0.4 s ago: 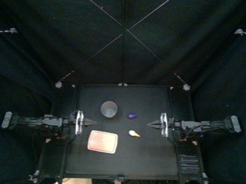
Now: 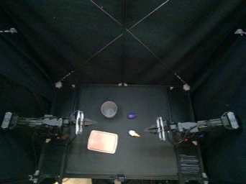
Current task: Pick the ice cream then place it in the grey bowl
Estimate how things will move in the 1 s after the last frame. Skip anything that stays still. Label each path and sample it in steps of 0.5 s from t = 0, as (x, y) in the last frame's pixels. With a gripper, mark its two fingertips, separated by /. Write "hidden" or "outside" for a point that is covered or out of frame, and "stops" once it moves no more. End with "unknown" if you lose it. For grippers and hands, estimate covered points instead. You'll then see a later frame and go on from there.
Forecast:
right gripper: (144, 131)/(144, 130) (142, 139)/(141, 133) (135, 136)/(136, 131)

